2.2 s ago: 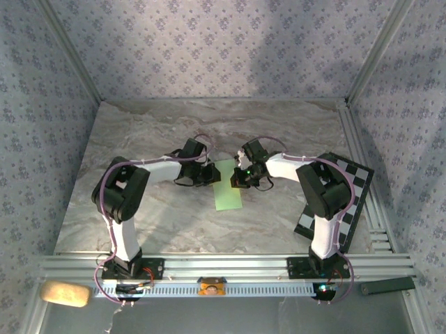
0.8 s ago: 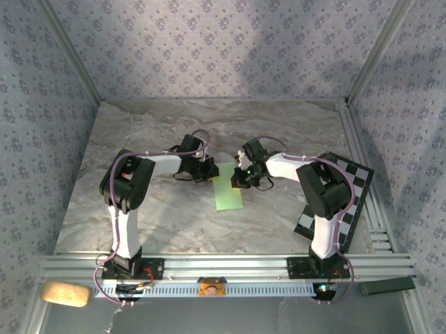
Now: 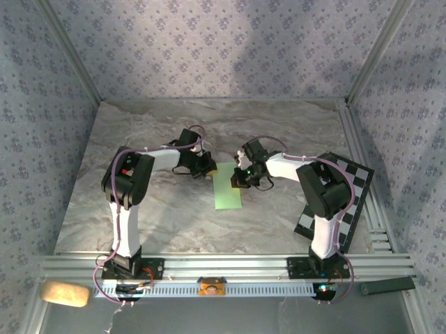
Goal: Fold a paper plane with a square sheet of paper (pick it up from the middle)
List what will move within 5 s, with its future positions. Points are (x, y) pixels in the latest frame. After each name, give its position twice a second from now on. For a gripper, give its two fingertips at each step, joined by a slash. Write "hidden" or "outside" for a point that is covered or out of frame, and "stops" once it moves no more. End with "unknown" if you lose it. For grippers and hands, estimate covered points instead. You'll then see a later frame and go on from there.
robot's left gripper: (216, 170)/(216, 170) (215, 168)/(215, 168) (216, 166)/(216, 166) (213, 166)/(214, 166) (221, 162)/(221, 162) (220, 165)/(220, 164) (212, 157)/(212, 156) (222, 166)/(223, 165) (225, 193)/(227, 193) (225, 193)/(228, 193) (223, 207)/(225, 206)

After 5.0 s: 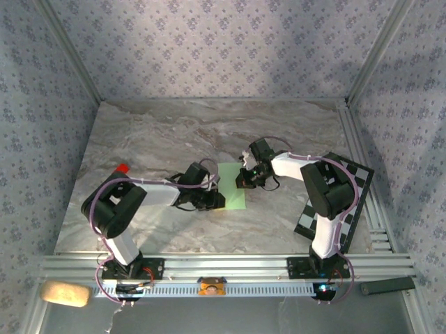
robot's left gripper: (223, 207)/(225, 206) (219, 172)/(222, 171) (225, 165)/(228, 163) (223, 169)/(225, 168) (223, 169)/(225, 168) (223, 169)/(224, 168) (223, 169)/(224, 168) (222, 166)/(225, 164) (222, 170)/(224, 168) stops
robot's right gripper: (238, 188)/(238, 188) (241, 173)/(248, 175) (249, 191)/(254, 194) (246, 195)/(253, 200) (242, 203)/(250, 207) (241, 205)/(249, 209) (239, 203)/(246, 208) (243, 202)/(250, 206) (242, 204)/(250, 209) (241, 205)/(249, 210) (237, 200)/(243, 204)

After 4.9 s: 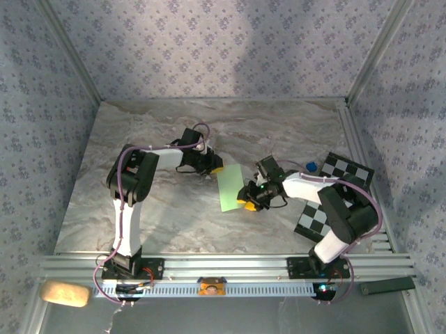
robot's left gripper: (222, 170)/(224, 168) (222, 170)/(224, 168) (222, 170)/(224, 168) (221, 170)/(224, 168) (221, 170)/(224, 168) (221, 170)/(224, 168) (222, 170)/(225, 168) (216, 160)/(224, 157) (227, 182)/(234, 186) (236, 197)/(243, 206) (233, 197)/(240, 207)
robot's right gripper: (238, 201)/(245, 206) (238, 199)/(245, 204) (240, 203)/(246, 207) (238, 199)/(244, 203) (233, 193)/(241, 198) (232, 186)/(239, 190) (235, 188)/(237, 189) (237, 187)/(237, 187) (236, 184)/(238, 185) stops

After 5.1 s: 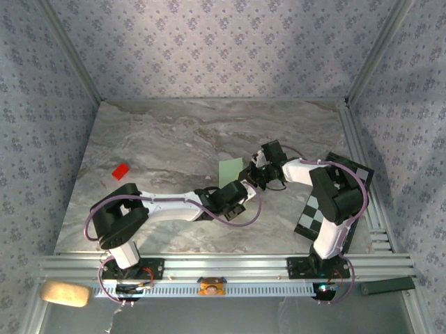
light green paper: (231, 183) (231, 183) (233, 184) (237, 187) stops
robot's left gripper: (233, 196)/(240, 206) (237, 196)/(240, 201) (240, 199)/(240, 199) (243, 195)/(243, 195) (243, 194)/(243, 194) (243, 195)/(243, 195) (240, 195)/(240, 195) (236, 196)/(236, 196) (234, 194)/(234, 194) stops
robot's right gripper: (237, 182)/(238, 182) (237, 182)/(238, 183) (237, 182)/(239, 183) (253, 174)/(259, 179) (254, 186)/(255, 187) (250, 200)/(250, 200) (250, 204)/(251, 204) stops

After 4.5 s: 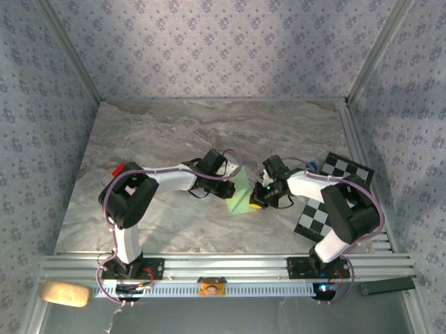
robot's right gripper: (251, 205)/(251, 205) (251, 205)/(251, 205) (251, 205)/(251, 205) (251, 205)/(251, 205) (251, 205)/(251, 205) (250, 205)/(251, 205) (245, 197)/(246, 197) (235, 197)/(236, 197) (234, 198)/(234, 198) (236, 199)/(237, 199) (238, 191)/(238, 191)

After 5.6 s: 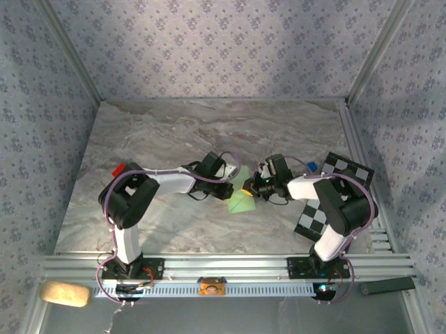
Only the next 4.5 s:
robot's left gripper: (231, 194)/(231, 194) (231, 194)/(231, 194) (231, 194)/(231, 194) (231, 194)/(231, 194) (224, 186)/(230, 188) (243, 191)/(243, 191) (241, 203)/(241, 203) (238, 207)/(238, 207) stops

